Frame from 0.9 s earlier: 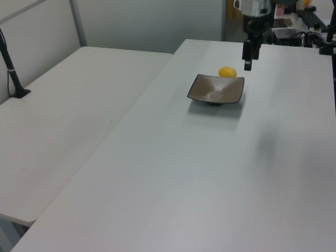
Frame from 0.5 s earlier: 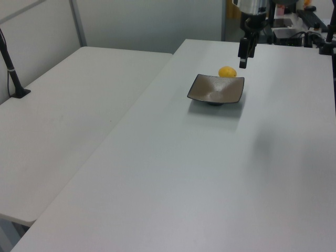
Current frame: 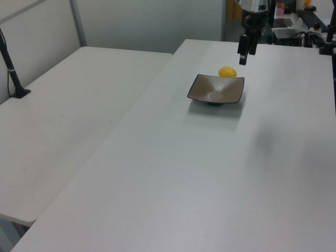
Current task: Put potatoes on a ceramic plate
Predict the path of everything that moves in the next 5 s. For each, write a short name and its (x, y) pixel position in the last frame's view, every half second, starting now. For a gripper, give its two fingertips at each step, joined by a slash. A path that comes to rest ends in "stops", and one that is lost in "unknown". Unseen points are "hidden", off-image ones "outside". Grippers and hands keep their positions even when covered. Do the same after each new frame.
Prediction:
yellow potato: (227, 73) (227, 73) (227, 73) (227, 73) (227, 73) (228, 73) (230, 73) (231, 72) (231, 61) (222, 56) (215, 68)
gripper: (252, 55)/(243, 64) (253, 46)/(239, 53) (246, 43)/(229, 47) (244, 51)/(227, 53) (241, 60)/(224, 62) (237, 67)/(221, 70) (233, 70)/(223, 72) (233, 69)/(223, 72) (234, 58)/(224, 60) (224, 48)/(213, 49) (213, 67)/(203, 68)

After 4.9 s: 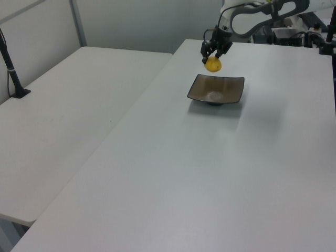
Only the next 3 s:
yellow potato: (213, 64) (221, 78) (227, 90) (215, 90) stops
gripper: (214, 62)/(204, 63) (213, 70)/(201, 72) (219, 66)/(204, 69) (233, 61)/(219, 68) (251, 62)/(241, 72) (265, 56)/(258, 66) (265, 58)/(258, 69)

